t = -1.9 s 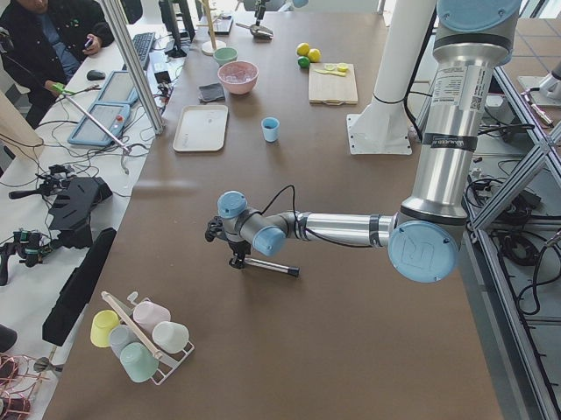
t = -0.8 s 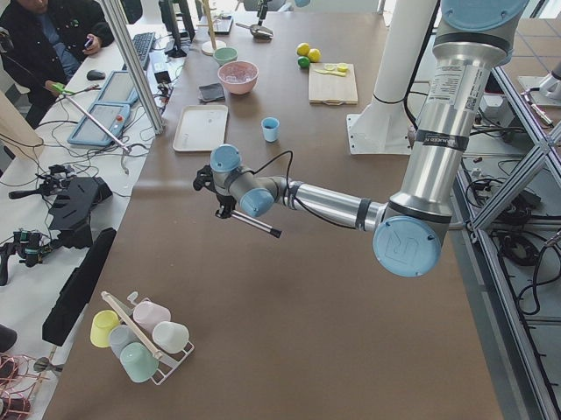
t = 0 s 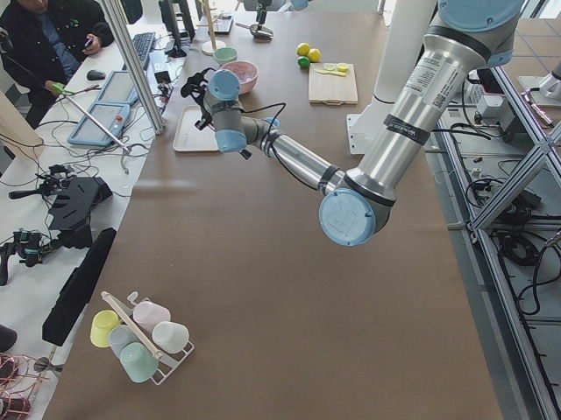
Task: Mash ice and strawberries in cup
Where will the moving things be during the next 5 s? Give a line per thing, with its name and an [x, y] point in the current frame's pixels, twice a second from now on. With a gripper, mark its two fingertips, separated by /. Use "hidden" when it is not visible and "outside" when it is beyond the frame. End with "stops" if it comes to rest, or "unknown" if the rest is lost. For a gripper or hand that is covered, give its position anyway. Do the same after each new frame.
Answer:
steel muddler with black tip: [228, 140] [243, 123] [251, 115] [259, 107] [262, 105] [265, 103] [265, 104] [264, 106] [264, 108] [263, 112] [263, 114]
robot's left gripper: [205, 124]/[209, 119] [219, 104]/[223, 100] [238, 91]/[243, 86] [240, 83]/[246, 79] [241, 82]/[247, 78] [251, 80]/[257, 76] [254, 80]/[259, 76] [253, 83]/[258, 80] [249, 85]/[254, 82] [248, 90]/[254, 86] [248, 93]/[253, 89]

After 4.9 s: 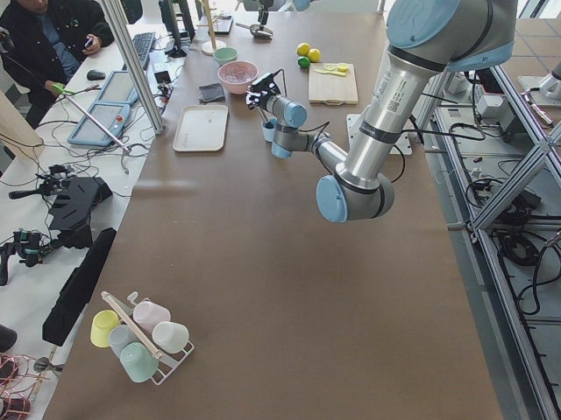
steel muddler with black tip: [263, 115] [262, 112] [263, 107] [264, 107] [262, 109] [259, 110] [257, 110] [244, 138] [227, 177] [223, 219] [230, 265]
robot's left gripper: [248, 93]/[253, 89] [248, 91]/[253, 87] [249, 83]/[254, 80] [250, 85]/[255, 82] [249, 91]/[254, 88] [251, 95]/[256, 91] [244, 87]/[248, 82] [210, 87]/[214, 80] [190, 140]/[192, 133] [188, 220]/[189, 211] [201, 266]/[203, 257]

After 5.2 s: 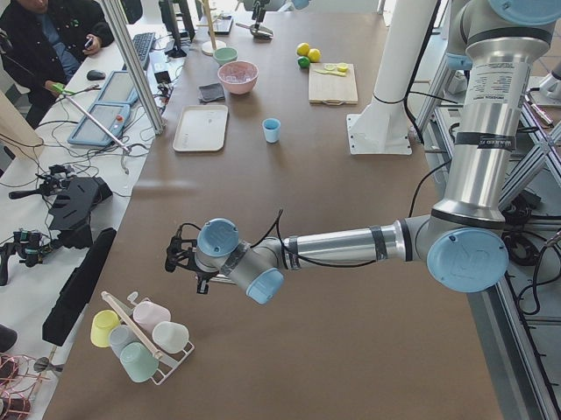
steel muddler with black tip: [233, 282] [241, 290] [249, 298] stops
robot's left gripper: [202, 280]/[204, 272] [209, 302]/[211, 294] [221, 300]/[223, 292] [219, 300]/[221, 293] [218, 300]/[220, 292] [206, 303]/[212, 279] [174, 288]/[179, 261] [158, 262]/[165, 235] [159, 256]/[167, 230] [175, 269]/[183, 244] [187, 251]/[193, 228]
robot's right gripper: [254, 27]/[251, 18] [256, 31]/[252, 23] [256, 32]/[252, 24] [256, 33]/[252, 25] [256, 35]/[251, 27] [255, 36]/[251, 28] [248, 29]/[245, 20] [247, 16]/[244, 5] [257, 15]/[255, 5] [264, 14]/[263, 3] [268, 16]/[269, 6]

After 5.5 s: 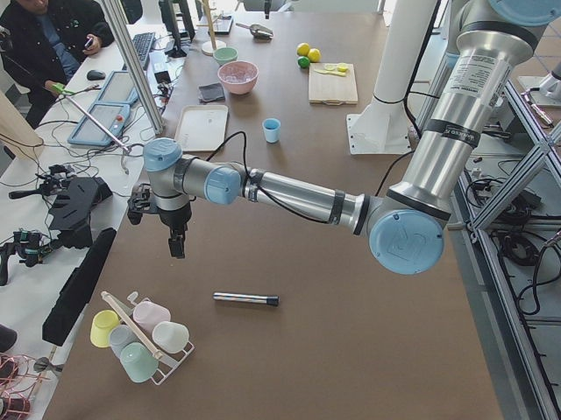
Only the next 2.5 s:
robot's left gripper: [181, 256]/[185, 231] [181, 261]/[183, 236] [180, 254]/[183, 228] [180, 252]/[182, 227] [178, 247]/[181, 222] [176, 245]/[180, 220]
robot's right gripper: [266, 17]/[267, 7] [260, 14]/[262, 5] [258, 14]/[260, 5] [257, 15]/[259, 5] [255, 14]/[256, 5] [251, 13]/[253, 4]

